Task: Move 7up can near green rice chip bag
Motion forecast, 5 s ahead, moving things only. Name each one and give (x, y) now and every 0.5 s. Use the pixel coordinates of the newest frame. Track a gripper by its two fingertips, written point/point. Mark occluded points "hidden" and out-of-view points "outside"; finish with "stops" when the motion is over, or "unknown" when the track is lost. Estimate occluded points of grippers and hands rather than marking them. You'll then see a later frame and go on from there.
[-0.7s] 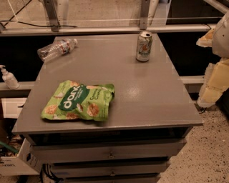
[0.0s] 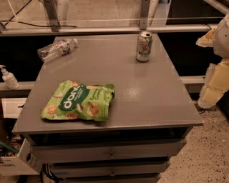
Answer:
silver 7up can: (144, 46) (144, 46) (144, 46) (144, 46) (144, 46) (144, 46) (144, 46) (144, 46) (144, 46) (147, 45) (151, 51)
robot gripper with yellow fingers: (201, 105)/(196, 43) (187, 102)/(186, 42) (170, 89)/(176, 39) (157, 77)/(168, 36) (156, 77)/(167, 36) (153, 68)/(168, 32) (149, 60)/(167, 32) (144, 56)/(163, 34) (140, 52)/(154, 36) (140, 49)/(150, 38) (145, 56)/(153, 44)

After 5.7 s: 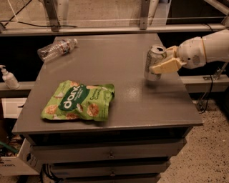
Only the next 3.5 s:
silver 7up can: (155, 63) (140, 80) (129, 90) (123, 94) (123, 93) (124, 93) stops
robot gripper with yellow fingers: (151, 69)/(156, 55) (138, 88)/(139, 69) (128, 99)/(127, 78) (122, 103)/(121, 81) (123, 102)/(122, 81) (124, 103)/(123, 81) (131, 110)/(124, 75) (143, 111)/(132, 66)

